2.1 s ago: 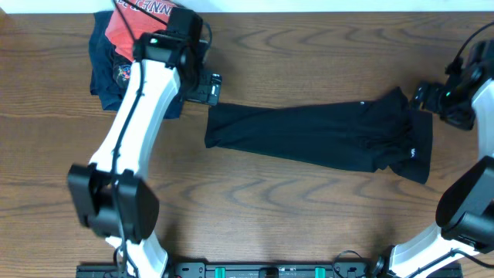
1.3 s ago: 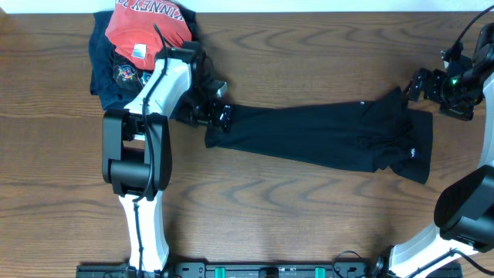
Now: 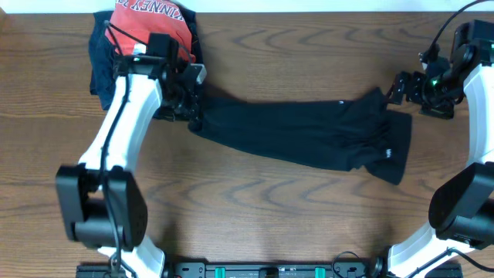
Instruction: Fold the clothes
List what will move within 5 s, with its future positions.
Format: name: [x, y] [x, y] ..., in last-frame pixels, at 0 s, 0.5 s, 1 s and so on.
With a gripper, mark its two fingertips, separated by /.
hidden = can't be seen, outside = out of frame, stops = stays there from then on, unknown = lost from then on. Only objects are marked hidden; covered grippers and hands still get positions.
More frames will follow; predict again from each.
black garment with white logo: [312, 134] [321, 134] [328, 136] [328, 136] [327, 137] [329, 137] [331, 137] [329, 137] [326, 137] [311, 137] [296, 137]
robot's left gripper: [199, 115]/[200, 115] [229, 112]/[230, 112] [272, 116]/[273, 117] [275, 117]/[297, 131] [250, 103]/[282, 119] [199, 93]/[236, 103] [194, 92]/[232, 102] [182, 89]/[221, 100] [176, 89]/[216, 98] stops
robot's right gripper: [387, 100]/[420, 111] [385, 101]/[419, 112] [385, 102]/[418, 114] [384, 102]/[419, 114] [378, 116]/[411, 129] [384, 142]/[416, 159] [392, 150]/[392, 150] [429, 132]/[429, 132] [356, 107]/[356, 107] [287, 120]/[288, 120] [278, 132]/[307, 126]

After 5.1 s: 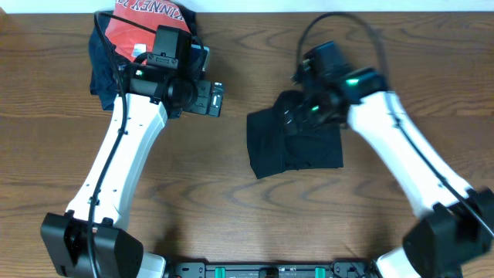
black garment with white logo: [293, 137] [295, 135] [301, 133] [310, 129] [306, 120] [264, 81] [206, 38] [145, 23] [153, 35] stops
robot's left gripper: [182, 92]/[220, 102] [238, 118]/[267, 126] [272, 137]/[299, 145] [290, 134]/[300, 136] [293, 128]/[295, 128] [260, 76]/[262, 76] [188, 7]/[190, 7] [143, 7]/[144, 5] [124, 60]/[149, 38] [66, 22]/[108, 7] [80, 55]/[121, 40]
robot's right gripper: [286, 122]/[321, 116] [352, 102]/[391, 109] [376, 106]/[415, 117] [376, 107]/[415, 118] [378, 110]/[418, 120] [379, 109]/[418, 119] [379, 110]/[418, 120] [378, 114]/[418, 124] [378, 113]/[418, 123] [379, 110]/[417, 118] [408, 84]/[461, 85]

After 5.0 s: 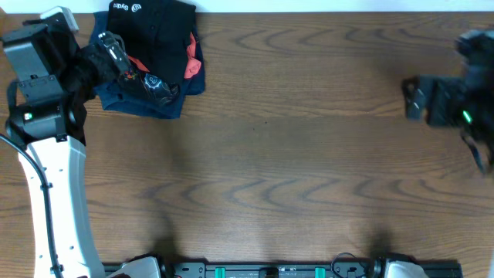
robot's left gripper: [80, 55]/[121, 40] [87, 71]/[127, 55] [87, 72]/[127, 56] [87, 72]/[127, 56] [87, 72]/[127, 56] [87, 72]/[127, 56] [87, 72]/[127, 56] [85, 72]/[125, 56] [83, 79]/[123, 62] [95, 131]/[137, 117] [122, 133]/[164, 131]
robot's right gripper: [408, 84]/[461, 85] [429, 143]/outside [410, 131]/[474, 125] [371, 148]/[419, 140] [360, 157]/[403, 150] stops

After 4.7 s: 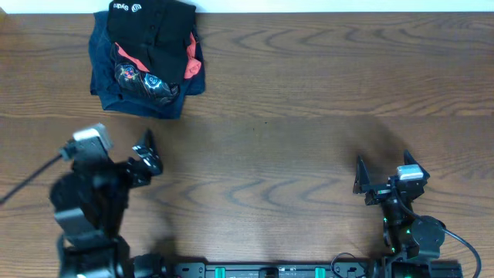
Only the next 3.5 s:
robot's left gripper: [106, 138]/[150, 130] [128, 141]/[169, 139] [137, 151]/[176, 151] [140, 156]/[178, 156] stops

